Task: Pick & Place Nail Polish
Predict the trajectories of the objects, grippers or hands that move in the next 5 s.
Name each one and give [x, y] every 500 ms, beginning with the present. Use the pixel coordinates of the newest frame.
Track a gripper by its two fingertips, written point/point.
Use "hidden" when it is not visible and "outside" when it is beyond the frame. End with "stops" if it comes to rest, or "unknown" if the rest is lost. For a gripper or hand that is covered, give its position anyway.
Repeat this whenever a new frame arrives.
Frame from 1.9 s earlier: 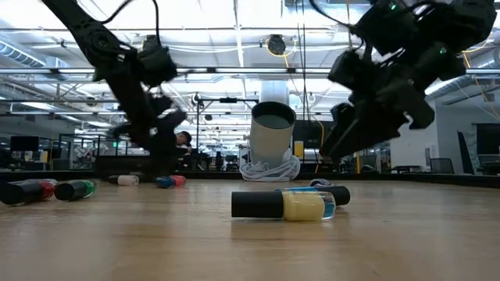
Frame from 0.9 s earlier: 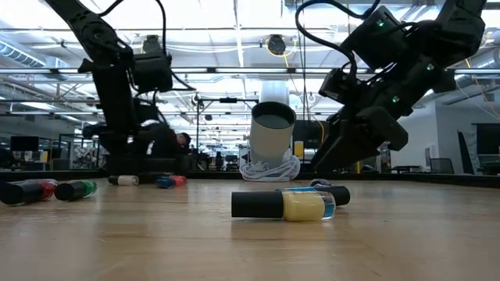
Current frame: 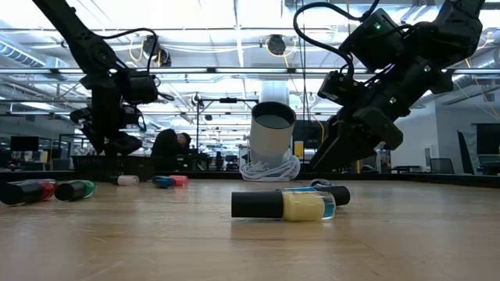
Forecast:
robot's left gripper: [102, 154]/[112, 161] [100, 151]/[111, 158] [155, 137]/[166, 133] [127, 163]/[141, 164] [94, 165]/[108, 170] [81, 146]/[95, 154] [65, 142]/[80, 150] [58, 154]/[73, 162] [51, 158]/[66, 167] [69, 136]/[84, 144] [111, 113]/[126, 114]
robot's right gripper: [315, 171]/[311, 167] [314, 170]/[311, 166] [310, 167]/[307, 163] [308, 164]/[305, 161] [308, 164]/[305, 161] [308, 165]/[305, 161] [308, 165]/[305, 161] [307, 164]/[304, 160] [307, 163]/[305, 160] [316, 154]/[311, 151] [320, 170]/[313, 161]

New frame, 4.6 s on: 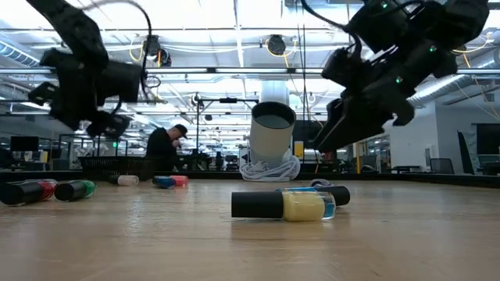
lavender nail polish bottle: [323, 186] [323, 186] [323, 186] [341, 187] [358, 187] [378, 189] [401, 191] [400, 191] [384, 177] [305, 108] [285, 96]
robot's left gripper: [78, 129]/[92, 136] [119, 113]/[133, 113] [143, 107]/[156, 105] [143, 107]/[156, 105] [143, 107]/[155, 105] [143, 107]/[155, 105] [143, 107]/[155, 106] [144, 110]/[156, 109] [151, 118]/[163, 117] [208, 86]/[215, 72] [239, 93]/[245, 76]
robot's right gripper: [320, 151]/[313, 149] [316, 166]/[308, 159] [321, 185]/[313, 183] [367, 171]/[351, 177] [342, 159]/[330, 168] [409, 170]/[391, 186] [420, 161]/[405, 170] [427, 210]/[407, 206] [424, 212]/[418, 211] [303, 107]/[303, 105] [287, 103]/[287, 102]

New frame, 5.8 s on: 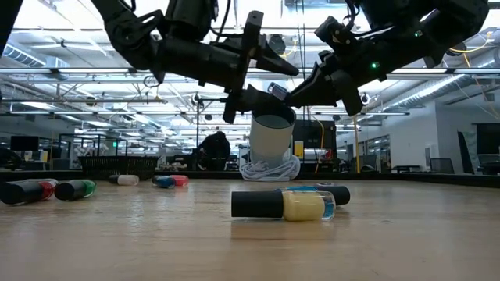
lavender nail polish bottle: [284, 95] [284, 96] [283, 98] [223, 76] [157, 97] [118, 110] hidden hidden hidden hidden hidden
robot's left gripper: [285, 99]/[296, 73] [284, 99]/[290, 87] [285, 95]/[287, 90] [223, 76]/[226, 74] [122, 98]/[126, 99] [112, 130]/[116, 132] [107, 147]/[113, 153] [99, 142]/[115, 157] [112, 127]/[132, 142] [164, 82]/[180, 83] [201, 41]/[199, 13]
robot's right gripper: [287, 103]/[287, 101] [287, 102]/[287, 100] [287, 102]/[287, 99] [290, 85]/[297, 80] [290, 89]/[296, 86] [288, 89]/[293, 88] [289, 89]/[294, 88] [290, 91]/[294, 90] [290, 93]/[295, 91] [297, 102]/[292, 106] [330, 163]/[302, 161]

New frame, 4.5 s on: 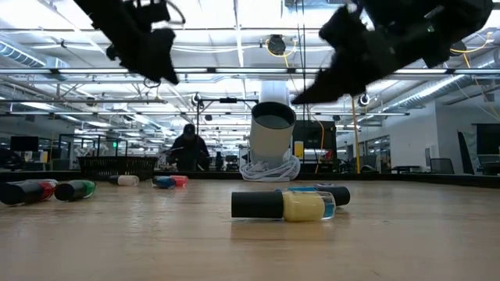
purple nail polish bottle: [319, 191] [312, 192] [305, 192] [303, 192] [301, 192] [293, 163] [286, 140] [277, 123] [269, 114] [269, 107] hidden
robot's left gripper: [164, 82]/[180, 83] [201, 41]/[199, 13] [184, 53]/[180, 21] [184, 53]/[180, 21] [184, 53]/[180, 21] [184, 53]/[180, 21] [184, 52]/[180, 20] [190, 67]/[195, 48] [190, 93]/[200, 76] [189, 95]/[201, 73] [189, 103]/[202, 83]
robot's right gripper: [297, 102]/[292, 106] [330, 163]/[302, 161] [331, 211]/[307, 204] [322, 210]/[305, 204] [320, 211]/[315, 209] [298, 145]/[294, 145] [290, 123]/[289, 122] [279, 127]/[279, 126] [273, 118]/[273, 117] [274, 108]/[274, 105] [278, 37]/[273, 40]

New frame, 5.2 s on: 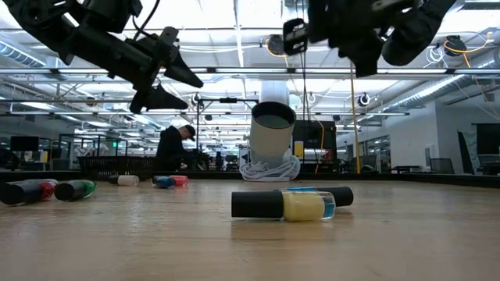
purple nail polish bottle: hidden hidden [262, 102] [261, 98] [260, 93] [259, 91] [252, 90] [241, 89] [231, 87] hidden hidden
robot's left gripper: [190, 106]/[203, 86] [190, 107]/[203, 87] [200, 110]/[213, 86] [244, 97]/[252, 66] [259, 96]/[269, 65] [259, 97]/[269, 66] [259, 92]/[264, 80] [259, 89]/[261, 84] [221, 89]/[224, 87] [206, 18]/[201, 11] outside
robot's right gripper: outside outside [267, 108]/[267, 107] [267, 104]/[267, 101] [267, 101]/[267, 99] [266, 99]/[266, 97] [266, 99]/[266, 96] [267, 99]/[267, 96] [268, 96]/[272, 89] [279, 75]/[280, 75] [281, 80]/[281, 79]

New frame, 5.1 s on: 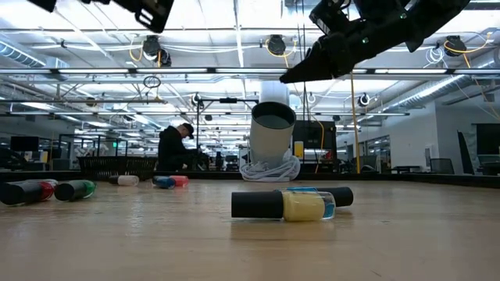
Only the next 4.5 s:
purple nail polish bottle: hidden [146, 24] [146, 84] [114, 135] hidden hidden hidden hidden hidden hidden
light blue nail polish bottle: [314, 197] [314, 197] [314, 197] [314, 197] [314, 197] [314, 197] [314, 197] [311, 183] [306, 161] [301, 139]
robot's left gripper: outside [150, 26]/[148, 21] [151, 89]/[153, 86] [114, 136]/[117, 135] [104, 139]/[121, 134] [107, 136]/[126, 129] [123, 143]/[138, 133] [134, 136]/[147, 123] [133, 129]/[144, 114] [133, 128]/[143, 114]
robot's right gripper: [281, 80]/[281, 80] [296, 47]/[284, 60] [333, 41]/[320, 56] [328, 48]/[320, 61] [330, 50]/[321, 64] [340, 41]/[324, 55] [324, 112]/[303, 119] [337, 207]/[313, 200] [342, 213]/[328, 208] [332, 196]/[324, 193]

